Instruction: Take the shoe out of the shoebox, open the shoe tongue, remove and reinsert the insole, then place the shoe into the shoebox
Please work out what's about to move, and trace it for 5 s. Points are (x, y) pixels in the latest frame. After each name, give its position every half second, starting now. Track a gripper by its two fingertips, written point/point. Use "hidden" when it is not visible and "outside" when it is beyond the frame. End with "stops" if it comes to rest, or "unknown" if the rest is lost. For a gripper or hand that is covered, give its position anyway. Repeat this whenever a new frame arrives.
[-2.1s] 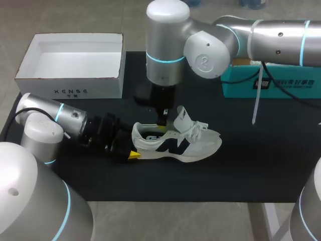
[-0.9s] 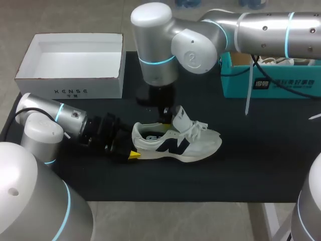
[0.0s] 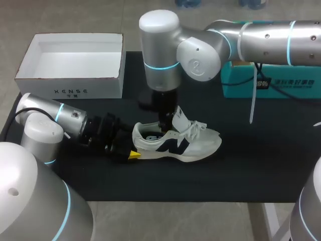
black and blue insole: (177, 142) (177, 143) (176, 142) (174, 141) (174, 139) (171, 135) (168, 132) (160, 114) (157, 99) (159, 87) (161, 75)
robot's right gripper: (168, 136)/(169, 130) (168, 144)/(169, 139) (168, 141)/(168, 141) (165, 139)/(165, 139) (167, 134)/(167, 133) (171, 127)/(172, 126) (161, 122)/(161, 122) (150, 109)/(150, 109) (155, 76)/(155, 75) (162, 62)/(162, 62) (162, 63)/(162, 63)

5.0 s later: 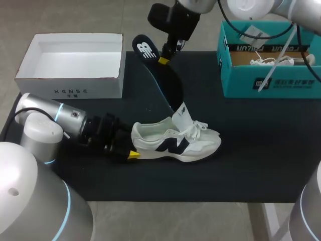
black and blue insole: (161, 75) (164, 64) (167, 57) (169, 61) (173, 63) (178, 64) (180, 66) stops
robot's left gripper: (143, 137)/(140, 154) (143, 137)/(140, 154) (143, 137)/(140, 154) (143, 137)/(140, 154) (143, 137)/(140, 154) (143, 137)/(140, 154) (143, 137)/(140, 154) (138, 136)/(135, 157) (129, 131)/(123, 153) (120, 125)/(114, 147) (119, 126)/(113, 148)
robot's right gripper: (162, 63)/(162, 63) (161, 51)/(162, 51) (165, 43)/(166, 43) (167, 47)/(168, 47) (170, 49)/(170, 49) (178, 51)/(178, 51) (180, 51)/(181, 51) stops

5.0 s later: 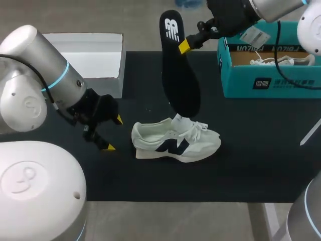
white sneaker with black stripes: (177, 140) (177, 140) (177, 140) (177, 140) (177, 140) (177, 140) (177, 140) (177, 141) (171, 143) (163, 139) (161, 144)
black and blue insole: (180, 66) (183, 64) (187, 62) (189, 61) (189, 61) (189, 61) (191, 56) (202, 40) (205, 38) stops
robot's left gripper: (119, 126)/(113, 148) (119, 126)/(113, 148) (124, 122)/(117, 145) (147, 110)/(142, 133) (157, 114)/(153, 134) (158, 122)/(155, 137) (156, 130)/(156, 131) (156, 130)/(156, 131) (158, 126)/(157, 127) (161, 114)/(161, 115) (169, 122)/(168, 122)
robot's right gripper: (181, 51)/(181, 51) (190, 45)/(190, 45) (190, 44)/(190, 44) (190, 45)/(191, 45) (190, 45)/(191, 45) (190, 45)/(191, 45) (191, 42)/(191, 42) (206, 19)/(207, 19) stops

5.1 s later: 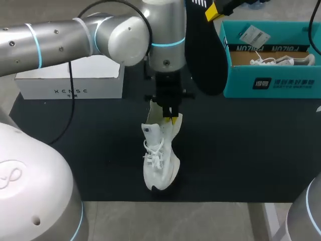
white sneaker with black stripes: (161, 146) (168, 143) (172, 147) (173, 147) stops
black and blue insole: (205, 39) (205, 39) (205, 39) (205, 39) (205, 39) (205, 39) (205, 39) (205, 39) (205, 39) (205, 39) (205, 50)
robot's left gripper: (171, 123)/(171, 123) (176, 122)/(175, 122) (179, 125)/(178, 125) (192, 121)/(178, 124) (181, 97)/(159, 110) (164, 90)/(148, 111) (162, 80)/(157, 107) (163, 77)/(162, 104) (165, 74)/(164, 101) (174, 69)/(174, 96) (181, 58)/(180, 85)

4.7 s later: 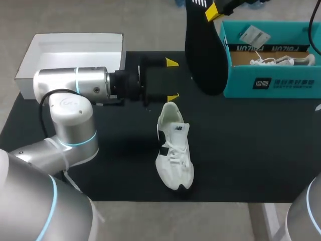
black and blue insole: (205, 39) (205, 58) (205, 78) (204, 89) (198, 90) (188, 87) (179, 84) (179, 84) (179, 83) (178, 84) (180, 87)
robot's left gripper: (178, 66)/(178, 93) (180, 57)/(180, 83) (180, 58)/(180, 84) (180, 58)/(180, 84) (177, 61)/(177, 87) (177, 62)/(178, 86) (182, 68)/(181, 84) (181, 75)/(181, 76) (178, 76)/(178, 77) (178, 77)/(178, 78) (179, 79)/(179, 80)
robot's right gripper: (207, 18)/(208, 19) (207, 18)/(208, 19) (211, 53)/(211, 54) (210, 76)/(210, 76) (203, 71)/(204, 72) (188, 69)/(188, 70) (183, 67)/(183, 67) (183, 66)/(183, 66) (188, 59)/(194, 67) (193, 43)/(212, 53) (196, 39)/(222, 39)

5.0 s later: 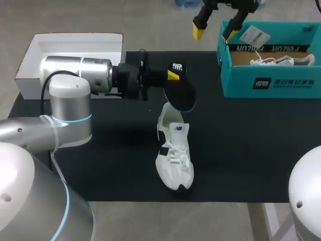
black and blue insole: (180, 87) (181, 88) (181, 88) (178, 84) (175, 79) (175, 73) (175, 66) (174, 64) (174, 61) (174, 59) (176, 59)
robot's left gripper: (179, 79)/(179, 80) (180, 80)/(180, 81) (180, 80)/(180, 81) (178, 77)/(178, 79) (175, 75)/(175, 76) (175, 72)/(175, 73) (174, 73)/(174, 73) (174, 72)/(173, 73) (174, 63)/(174, 63) (173, 62)/(172, 62) (176, 61)/(176, 60)
robot's right gripper: (196, 39)/(222, 39) (191, 39)/(220, 32) stops

